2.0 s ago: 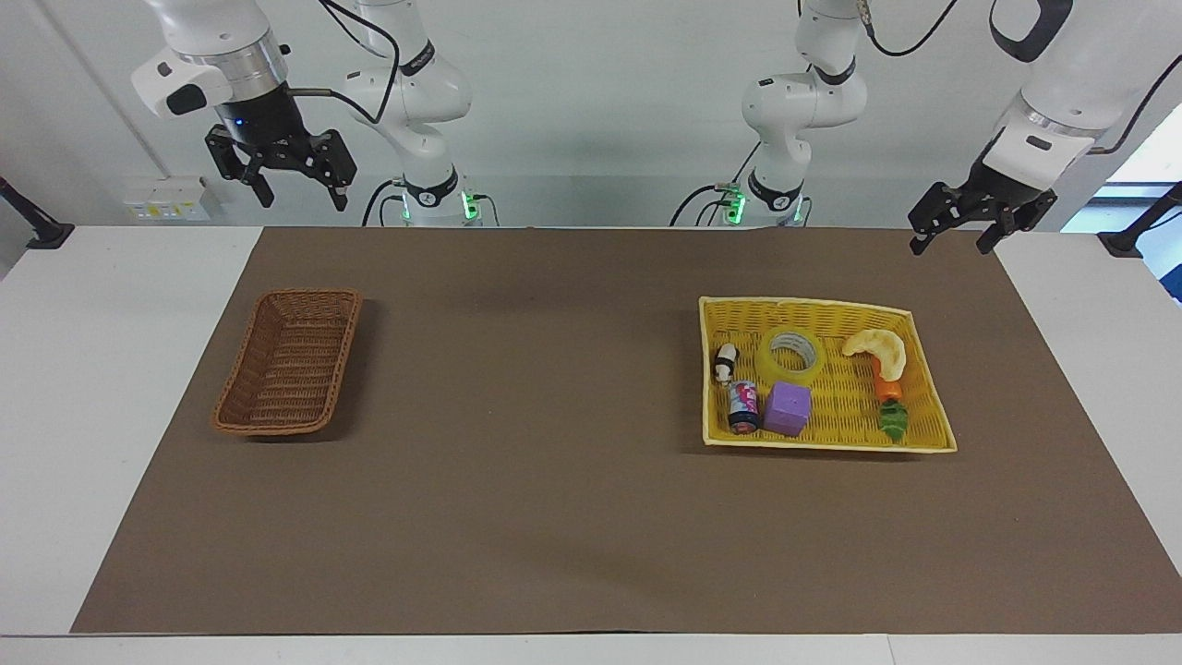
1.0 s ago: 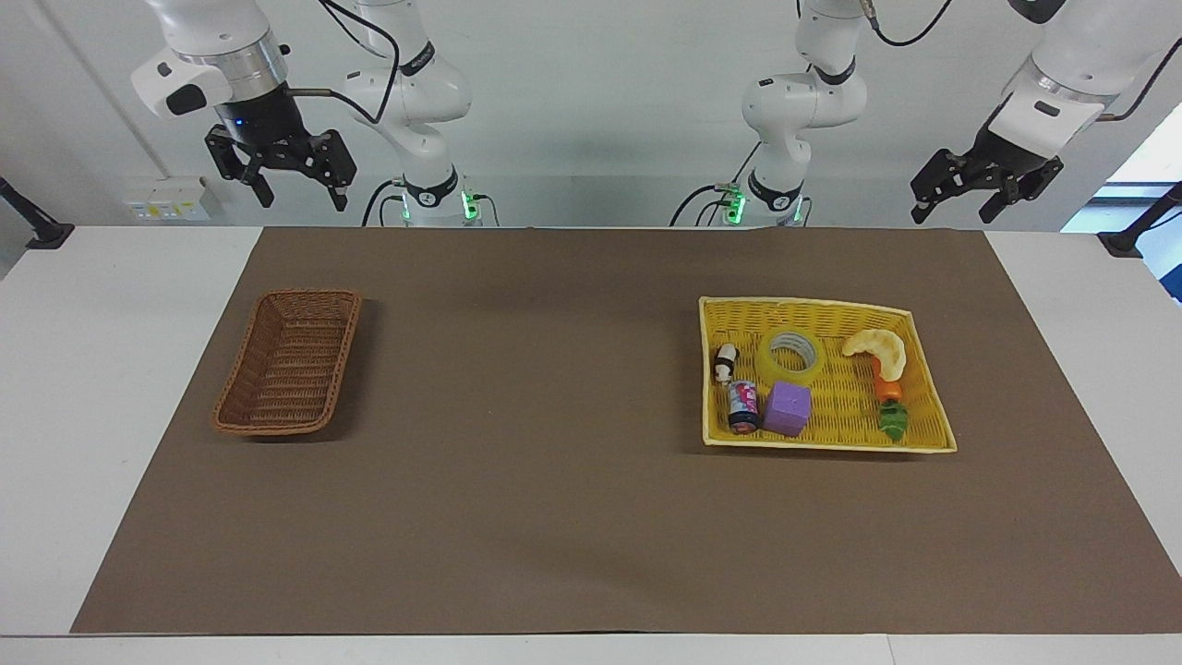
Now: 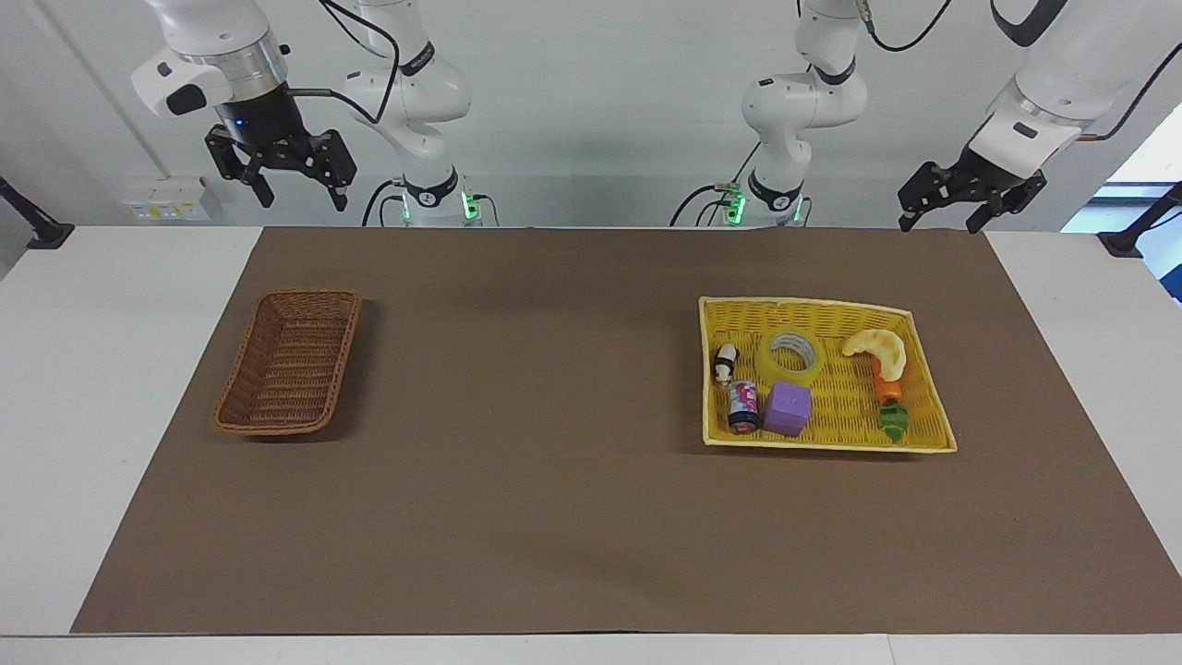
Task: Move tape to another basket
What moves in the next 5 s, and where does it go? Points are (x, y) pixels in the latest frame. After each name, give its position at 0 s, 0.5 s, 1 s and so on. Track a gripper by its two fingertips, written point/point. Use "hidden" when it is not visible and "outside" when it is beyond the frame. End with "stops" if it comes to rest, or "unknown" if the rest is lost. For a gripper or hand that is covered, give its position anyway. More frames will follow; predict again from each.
yellow tape roll: (790, 357) (790, 357) (790, 357) (790, 357) (790, 357) (790, 357) (799, 353) (807, 347) (729, 335) (679, 323) (564, 285)
robot's left gripper: (908, 227)/(970, 228) (880, 258)/(939, 269) (846, 292)/(899, 307) (829, 324)/(872, 334) (801, 358)/(834, 362) (806, 364)/(817, 365) (819, 359)/(830, 360) (820, 348)/(831, 346) (749, 336)/(761, 334) (646, 310)/(657, 311) (584, 292)/(595, 293)
robot's right gripper: (272, 202)/(340, 206) (272, 202)/(340, 206) (272, 202)/(340, 206) (272, 202)/(340, 206) (272, 202)/(340, 206) (272, 202)/(340, 206) (272, 202)/(340, 206) (272, 202)/(340, 206) (272, 202)/(340, 206) (301, 215)/(368, 211) (410, 254)/(460, 240)

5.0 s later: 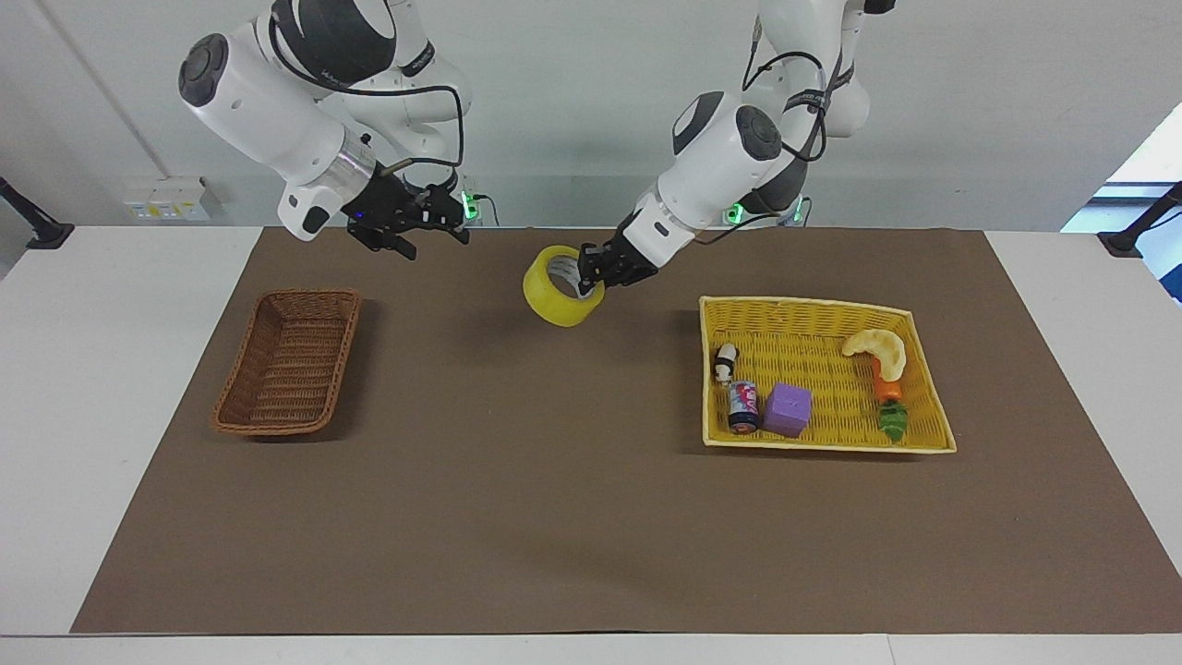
yellow tape roll: (563, 284) (524, 270) (509, 264) (490, 264) (417, 281) (320, 310) (300, 328) (296, 340) (290, 342) (285, 348) (284, 349)
robot's left gripper: (583, 292)/(594, 293) (545, 279)/(555, 281) (523, 268)/(534, 271) (509, 258)/(534, 266) (511, 230)/(548, 248) (591, 284)/(628, 291) (721, 332)/(757, 335) (822, 327)/(872, 328) (898, 299)/(959, 301) (902, 294)/(964, 296) (907, 284)/(970, 286)
robot's right gripper: (411, 254)/(461, 240) (468, 262)/(509, 249) (480, 263)/(511, 254) (476, 267)/(486, 265) (384, 291)/(384, 291) (290, 326)/(290, 326) (284, 340)/(284, 340) (278, 343)/(296, 339) (258, 344)/(302, 335) (246, 352)/(294, 339) (248, 366)/(297, 344)

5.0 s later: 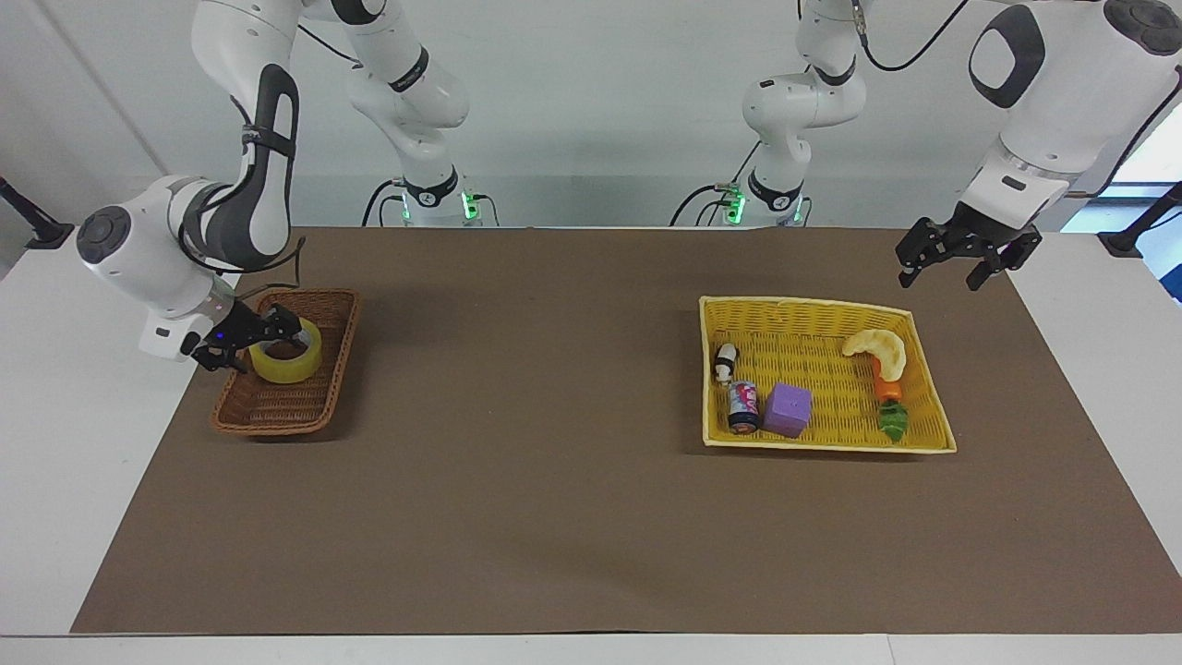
robot's left gripper: (907, 284)/(970, 286) (919, 269)/(983, 271) (926, 264)/(990, 266) stops
robot's right gripper: (248, 366)/(297, 344) (239, 371)/(291, 348) (284, 368)/(341, 358) (354, 339)/(410, 338) (383, 319)/(440, 326) (295, 234)/(357, 248) (252, 177)/(314, 191) (281, 174)/(346, 183) (276, 171)/(341, 177) (264, 174)/(330, 181) (259, 183)/(325, 191)

